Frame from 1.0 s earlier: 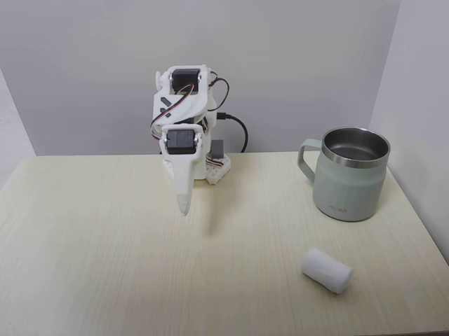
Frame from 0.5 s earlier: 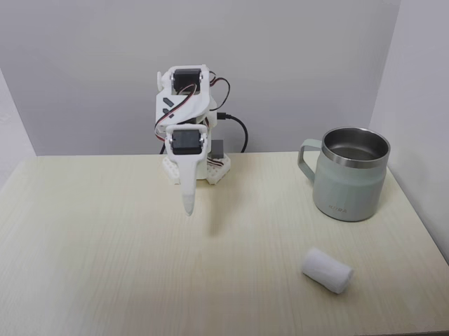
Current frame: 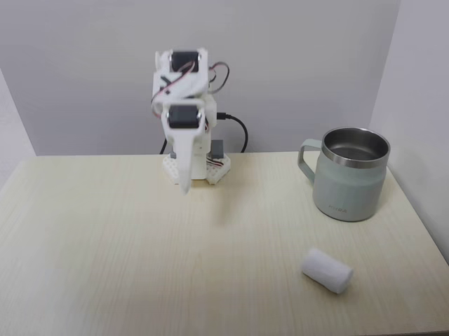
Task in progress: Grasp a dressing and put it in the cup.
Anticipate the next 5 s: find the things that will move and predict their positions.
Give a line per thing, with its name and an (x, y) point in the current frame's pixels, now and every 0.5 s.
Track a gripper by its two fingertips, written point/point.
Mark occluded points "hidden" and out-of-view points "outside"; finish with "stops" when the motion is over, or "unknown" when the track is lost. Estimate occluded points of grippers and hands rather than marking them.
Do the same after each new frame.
white gauze roll: (327, 270) (327, 270) (327, 270) (333, 277) (338, 283) (343, 288) (340, 290) (348, 225) (352, 196) (355, 166) (359, 136)
white robot gripper: (185, 189)/(185, 194) (190, 153)/(194, 155) (243, 186)/(286, 180) (269, 222)/(308, 212) (294, 258)/(330, 245) (316, 287)/(347, 272) (319, 287)/(341, 276) (326, 224)/(349, 213) (330, 194)/(355, 184) (335, 163)/(360, 154) (339, 133)/(365, 125)

